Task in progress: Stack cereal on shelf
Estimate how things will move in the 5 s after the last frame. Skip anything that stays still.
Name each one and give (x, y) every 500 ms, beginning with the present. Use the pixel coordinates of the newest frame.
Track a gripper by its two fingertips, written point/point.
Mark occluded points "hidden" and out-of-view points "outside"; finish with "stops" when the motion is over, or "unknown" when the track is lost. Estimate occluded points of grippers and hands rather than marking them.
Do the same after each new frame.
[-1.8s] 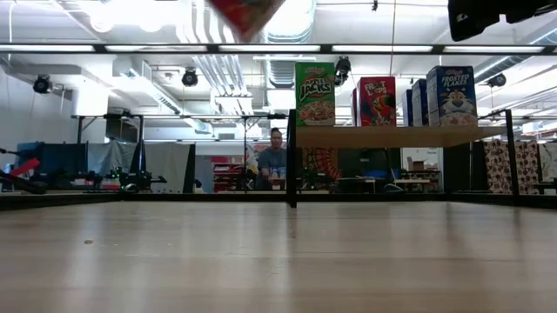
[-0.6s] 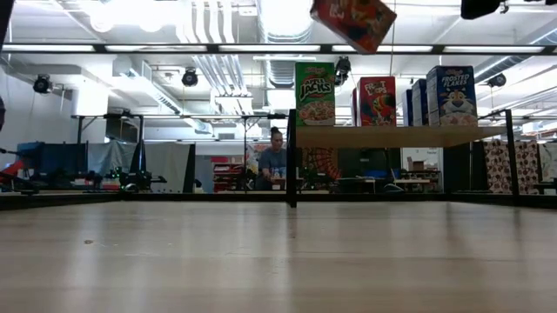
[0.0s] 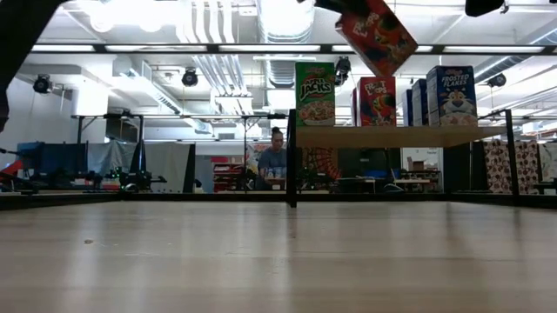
red Froot Loops cereal box: (376, 37) (386, 55) (372, 74) (363, 84) (369, 84) (376, 87) (377, 94) stops
robot's left gripper: (358, 14)/(365, 12) (369, 32)/(376, 31) (363, 49)/(370, 48) (362, 56)/(372, 55) (368, 53)/(379, 52) (374, 64)/(385, 62) (372, 60)/(387, 57) (355, 29)/(367, 26) outside (283, 9)/(288, 3) (237, 5)/outside
robot's right gripper: outside outside outside outside outside outside outside outside (435, 4)/(435, 4) (413, 1)/(413, 1) (389, 17)/(389, 17)

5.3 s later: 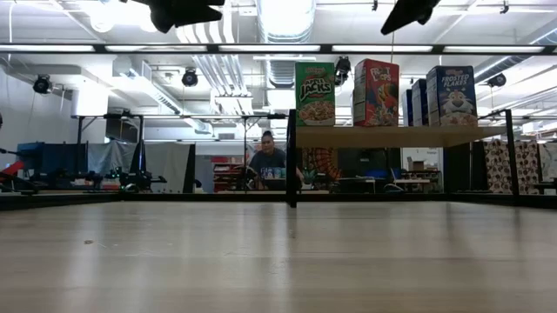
robot's right gripper: (382, 31)/(382, 31) (377, 49)/(376, 50) (371, 54)/(366, 56) (381, 70)/(375, 72) (381, 75)/(376, 77) (388, 72)/(383, 75) (384, 69)/(379, 73) stops

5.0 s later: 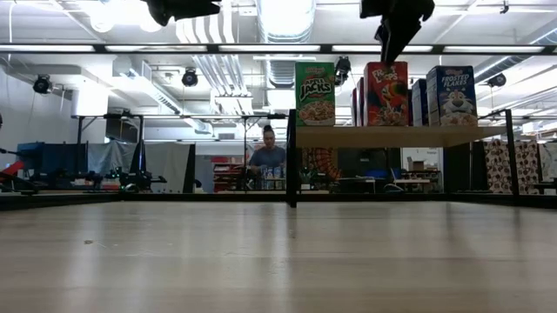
robot's left gripper: (220, 10)/(222, 0) (195, 1)/outside (167, 5)/outside (158, 27)/(155, 15) (151, 40)/(147, 28) (144, 51)/(139, 39) (148, 77)/(144, 67) (150, 89)/(147, 81) stops
robot's right gripper: (386, 67)/(381, 71) (380, 18)/(376, 27) outside/(392, 0) outside/(406, 6) outside/(433, 3) (456, 11)/(446, 17) (448, 38)/(440, 42) (445, 48)/(439, 52) stops

